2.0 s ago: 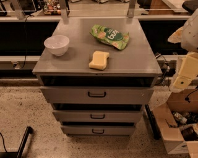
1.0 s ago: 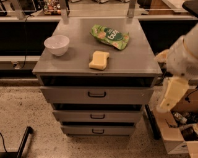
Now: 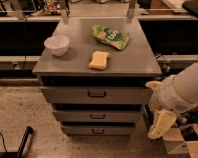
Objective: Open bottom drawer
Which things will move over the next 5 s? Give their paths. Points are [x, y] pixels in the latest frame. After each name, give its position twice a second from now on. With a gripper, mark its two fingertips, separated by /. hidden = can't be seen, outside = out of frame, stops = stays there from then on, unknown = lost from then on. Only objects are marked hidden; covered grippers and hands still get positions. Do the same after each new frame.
white gripper with yellow fingers: [146, 85]/[150, 136] [134, 90]/[137, 137] [121, 95]/[123, 138] [113, 100]/[115, 141] [115, 108]/[116, 146] [116, 115]/[116, 152] [115, 118]/[116, 154] [118, 120]/[120, 153] [126, 126]/[128, 156] [125, 127]/[126, 157] [124, 127]/[125, 156]

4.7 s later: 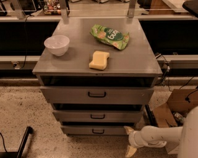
grey drawer with black handle: [98, 129] [98, 129] [98, 129] [98, 129] [98, 129] [98, 129] [98, 129] [98, 130] [98, 132] [98, 133] [98, 134]
white gripper with yellow fingers: [124, 127]/[126, 157] [123, 126]/[124, 155] [122, 126]/[123, 154] [121, 125]/[122, 151] [121, 124]/[121, 149] [122, 123]/[121, 148] [121, 124]/[120, 145] [120, 126]/[119, 144] [120, 131]/[120, 150] [120, 136]/[121, 155] [120, 138]/[123, 157]

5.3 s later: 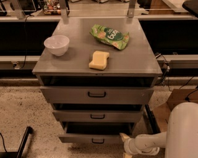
grey drawer with black handle: [98, 134] [98, 134] [98, 134] [98, 134] [98, 134] [98, 134] [98, 134] [98, 135] [98, 136] [98, 138] [98, 139]
white gripper with yellow fingers: [120, 134]/[122, 157] [119, 128]/[120, 155] [118, 125]/[119, 153] [117, 125]/[118, 152] [117, 127]/[118, 151] [117, 131]/[118, 152] [117, 134]/[118, 154] [117, 136]/[119, 157] [116, 140]/[119, 157] [116, 143]/[119, 157] [115, 140]/[118, 157]

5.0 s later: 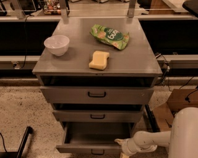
white gripper with yellow fingers: [115, 140]/[118, 157] [114, 138]/[115, 148] [114, 137]/[114, 142] [113, 136]/[113, 140] [113, 135]/[113, 137] [113, 136]/[113, 138] [113, 139]/[114, 141] [116, 142]/[117, 144] [118, 145]/[119, 147] [118, 149]/[119, 151] [118, 151]/[119, 153]

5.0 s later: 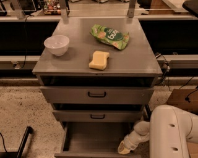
white gripper with yellow fingers: [118, 151]/[119, 153] [117, 149]/[118, 151] [116, 148]/[116, 150] [114, 148]/[115, 150] [113, 148]/[114, 149] [111, 146]/[112, 148] [109, 145]/[110, 147] [109, 144]/[109, 146] [108, 147]/[109, 149] [108, 151]/[109, 153] [109, 153]/[110, 155]

